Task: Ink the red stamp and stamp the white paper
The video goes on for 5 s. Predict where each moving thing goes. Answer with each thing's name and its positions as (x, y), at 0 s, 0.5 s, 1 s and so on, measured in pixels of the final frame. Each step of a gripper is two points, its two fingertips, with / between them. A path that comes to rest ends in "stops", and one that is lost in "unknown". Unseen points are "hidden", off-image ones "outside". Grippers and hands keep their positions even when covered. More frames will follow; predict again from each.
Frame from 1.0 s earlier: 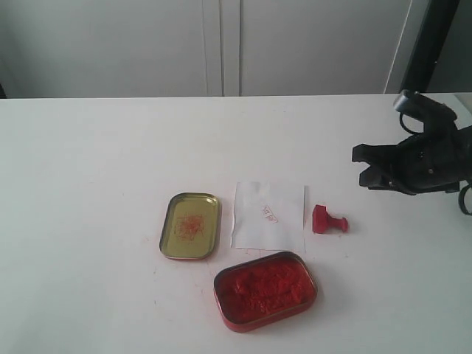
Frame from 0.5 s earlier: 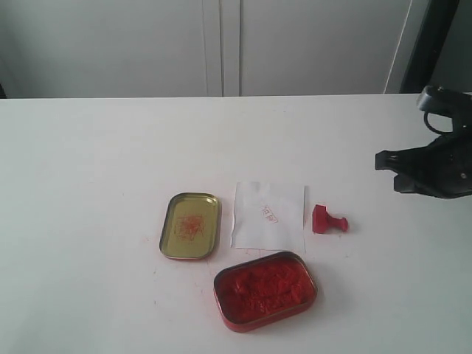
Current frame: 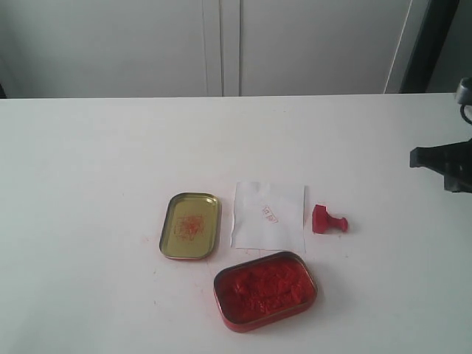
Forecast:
robot's right gripper: (447, 187)/(448, 187) outside outside outside outside outside outside outside outside outside outside

